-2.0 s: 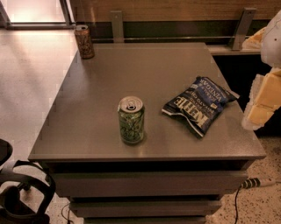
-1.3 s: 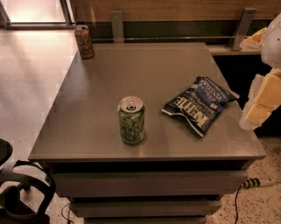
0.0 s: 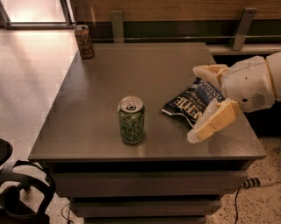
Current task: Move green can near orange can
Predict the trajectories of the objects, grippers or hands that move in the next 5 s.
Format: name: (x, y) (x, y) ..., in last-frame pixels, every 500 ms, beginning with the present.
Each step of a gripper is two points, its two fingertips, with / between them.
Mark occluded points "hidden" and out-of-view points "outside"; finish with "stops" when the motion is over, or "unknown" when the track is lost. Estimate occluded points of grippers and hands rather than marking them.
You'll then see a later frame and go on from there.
green soda can: (131, 120) (131, 120) (131, 120) (131, 120) (131, 120) (131, 120) (131, 120) (131, 118) (130, 118) (130, 114) (132, 106)
robot gripper with yellow fingers: (191, 138)/(195, 70) (176, 139)/(185, 73) (162, 139)/(175, 77) (152, 140)/(168, 79) (146, 144)/(162, 82) (136, 146)/(152, 88) (125, 143)/(139, 94) (123, 131)/(133, 102) (122, 127)/(130, 105) (122, 123)/(130, 101) (125, 115)/(133, 94)

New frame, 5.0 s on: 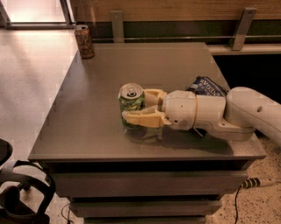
green soda can: (132, 106) (136, 82) (139, 59) (136, 43) (135, 36) (134, 31) (132, 30) (123, 27) (113, 24) (111, 29) (109, 35)
robot gripper with yellow fingers: (125, 115)/(133, 94) (129, 89)/(136, 68) (132, 65)/(139, 45) (129, 47)/(136, 31) (126, 37)/(134, 25) (125, 32)/(133, 22) (123, 31)/(131, 21) (115, 28)/(123, 17) (106, 25)/(113, 15) (103, 31)/(110, 21) (101, 37)/(108, 27)

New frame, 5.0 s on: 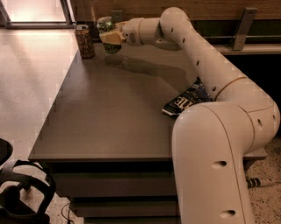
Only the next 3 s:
green soda can: (109, 35) (105, 39) (103, 42) (103, 45) stops
robot gripper with yellow fingers: (101, 37)/(108, 27) (97, 41)/(104, 32) (95, 43)/(102, 35) (95, 46)/(102, 38) stops

